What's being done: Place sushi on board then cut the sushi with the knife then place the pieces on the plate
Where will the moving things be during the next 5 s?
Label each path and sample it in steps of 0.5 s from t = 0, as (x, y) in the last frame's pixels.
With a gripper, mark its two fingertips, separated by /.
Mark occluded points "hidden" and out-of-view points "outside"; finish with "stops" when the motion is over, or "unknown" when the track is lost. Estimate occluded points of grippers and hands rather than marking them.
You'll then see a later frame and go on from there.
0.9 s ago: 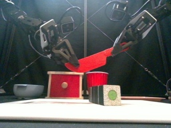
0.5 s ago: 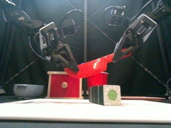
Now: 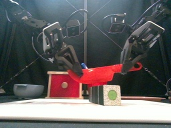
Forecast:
red plastic knife: (102, 74) (102, 75) (102, 76) (103, 78) (104, 84) (105, 90) (106, 92) (107, 79) (107, 76) (107, 78) (107, 79)
toy sushi piece: (110, 95) (110, 95) (110, 95) (110, 95) (108, 95) (103, 95) stops
toy sushi piece: (104, 95) (104, 95) (104, 95) (104, 95) (104, 95) (101, 95) stops
robot's left gripper: (75, 67)/(75, 62) (75, 70)/(76, 65) (75, 69)/(76, 64) (75, 70)/(76, 64) (75, 75)/(75, 71) (77, 80)/(78, 77) (77, 82)/(78, 79) (80, 65)/(80, 60) (79, 66)/(79, 62) (78, 69)/(79, 65) (78, 70)/(79, 65)
robot's right gripper: (123, 64)/(123, 65) (123, 69)/(122, 69) (122, 68)/(122, 69) (123, 69)/(123, 69) (125, 75)/(125, 75) (125, 83)/(124, 84) (125, 85)/(124, 85) (123, 69)/(122, 70) (125, 69)/(125, 70) (126, 73)/(126, 74) (126, 73)/(126, 73)

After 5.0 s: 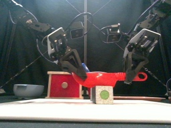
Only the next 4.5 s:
red plastic knife: (107, 79) (108, 82) (109, 88) (109, 76) (109, 70) (110, 73) (111, 78) (112, 85) (112, 84) (112, 70)
toy sushi piece: (103, 95) (103, 95) (105, 95) (106, 95) (106, 95) (106, 95) (106, 95) (107, 95) (109, 95) (110, 95)
robot's left gripper: (78, 69)/(79, 65) (78, 73)/(78, 68) (75, 79)/(75, 75) (77, 65)/(77, 60) (76, 59)/(75, 51) (75, 65)/(74, 58) (74, 69)/(74, 63) (72, 77)/(72, 72) (70, 77)/(69, 70) (72, 64)/(71, 55)
robot's right gripper: (126, 73)/(125, 73) (128, 76)/(127, 77) (133, 83)/(133, 83) (131, 69)/(130, 69) (133, 63)/(133, 64) (135, 68)/(134, 69) (137, 70)/(136, 71) (143, 82)/(142, 82) (149, 80)/(148, 81) (144, 66)/(143, 67)

